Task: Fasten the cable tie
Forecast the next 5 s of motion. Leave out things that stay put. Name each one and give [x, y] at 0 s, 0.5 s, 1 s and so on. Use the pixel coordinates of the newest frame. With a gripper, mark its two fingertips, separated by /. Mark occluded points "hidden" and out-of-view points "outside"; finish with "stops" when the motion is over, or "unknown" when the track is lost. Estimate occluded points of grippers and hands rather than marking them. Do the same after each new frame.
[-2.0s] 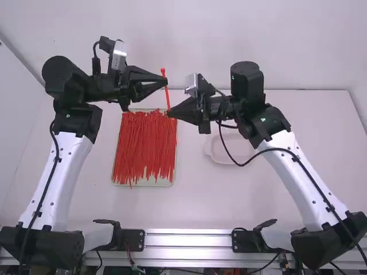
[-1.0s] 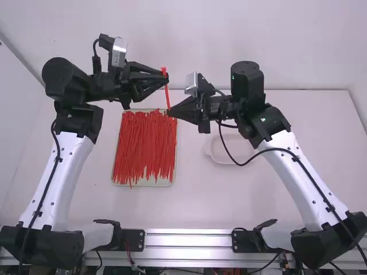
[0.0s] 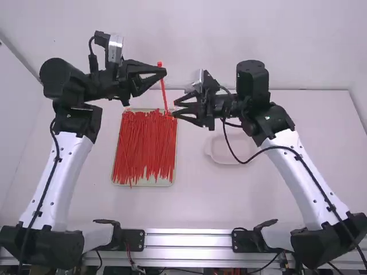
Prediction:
red cable tie: [166, 107] [169, 107] [167, 108] [163, 112] [162, 113] [162, 112] [163, 110] [163, 109] [164, 105] [165, 95] [165, 85]
robot's right gripper: [174, 113]/[176, 103] [192, 136]/[195, 107] [190, 144]/[185, 113] [188, 145]/[174, 120] [177, 136]/[164, 118] [167, 131]/[162, 124] [164, 133]/[160, 128] [161, 132]/[161, 132] [161, 129]/[161, 129] [167, 120]/[167, 120] [163, 91]/[163, 91]

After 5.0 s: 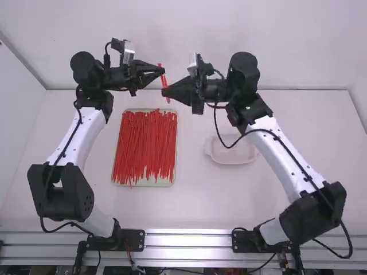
red cable tie: [165, 85] [166, 90] [162, 93] [161, 91] [161, 91] [161, 91] [161, 90] [161, 90] [161, 89] [163, 90] [164, 90]
robot's left gripper: [165, 70]/[165, 70] [164, 70]/[164, 70] [164, 78]/[164, 78] [161, 77]/[161, 77] [161, 77]/[161, 77] [161, 75]/[161, 75] [161, 75]/[161, 75] [161, 75]/[161, 75] [162, 76]/[162, 76] [165, 79]/[165, 79] [168, 83]/[168, 83]
robot's right gripper: [163, 91]/[163, 91] [164, 99]/[164, 99] [156, 100]/[156, 100] [158, 98]/[158, 98] [157, 97]/[157, 97] [157, 97]/[157, 97] [157, 96]/[157, 96] [157, 95]/[157, 95] [157, 94]/[157, 94] [157, 92]/[157, 92] [159, 89]/[159, 89]

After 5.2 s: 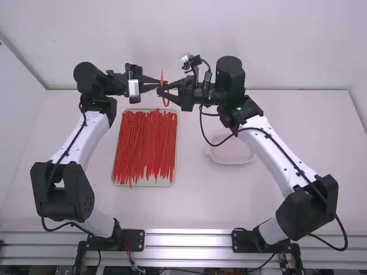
red cable tie: [165, 91] [167, 91] [167, 90] [167, 91] [169, 99] [169, 108] stops
robot's left gripper: [168, 84]/[168, 84] [170, 83]/[170, 83] [170, 83]/[170, 83] [171, 83]/[171, 83] [171, 90]/[171, 90] [173, 99]/[173, 99] stops
robot's right gripper: [159, 89]/[159, 89] [162, 88]/[162, 88] [162, 88]/[162, 88] [163, 88]/[163, 88] [170, 91]/[172, 87] [171, 89]/[174, 83] [163, 95]/[164, 91] [163, 92]/[163, 92] stops

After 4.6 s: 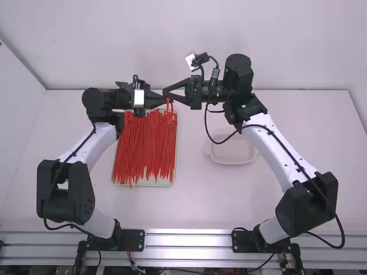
red cable tie: [170, 109] [170, 109] [170, 110] [170, 112] [170, 116] [170, 120] [171, 119] [172, 110] [174, 99] [176, 93] [187, 98]
robot's left gripper: [174, 101]/[174, 101] [174, 101]/[174, 101] [174, 105]/[174, 105] [175, 111]/[175, 111] [175, 127]/[175, 127] [175, 136]/[175, 136] [175, 140]/[175, 140] [175, 133]/[175, 133] [176, 116]/[176, 116] [181, 115]/[181, 115] [180, 101]/[181, 119]
robot's right gripper: [164, 91]/[164, 91] [164, 90]/[164, 90] [164, 90]/[164, 90] [164, 90]/[164, 90] [164, 91]/[164, 91] [163, 93]/[163, 93] [166, 92]/[168, 85] [197, 90]/[201, 86] [181, 107]/[184, 99] [171, 106]/[174, 100] [171, 103]/[171, 103]

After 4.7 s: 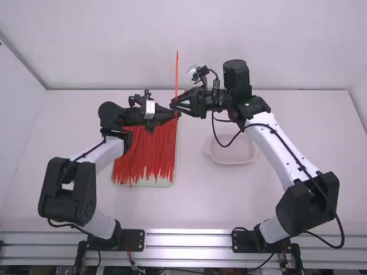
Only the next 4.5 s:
red cable tie: [177, 92] [193, 102] [210, 112] [227, 121] [231, 140] [231, 147] stops
robot's left gripper: [181, 114]/[181, 114] [179, 98]/[182, 123] [170, 121]/[176, 135] [167, 125]/[173, 140] [166, 123]/[173, 138] [159, 119]/[170, 132] [153, 116]/[166, 132] [146, 128]/[159, 137] [136, 150]/[144, 153] [128, 164]/[129, 164]
robot's right gripper: [171, 104]/[172, 102] [183, 103]/[183, 103] [209, 110]/[209, 110] [224, 130]/[224, 130] [219, 139]/[234, 139] [220, 139]/[239, 141] [225, 134]/[246, 134] [250, 133]/[267, 133] [257, 152]/[266, 152] [259, 165]/[260, 165]

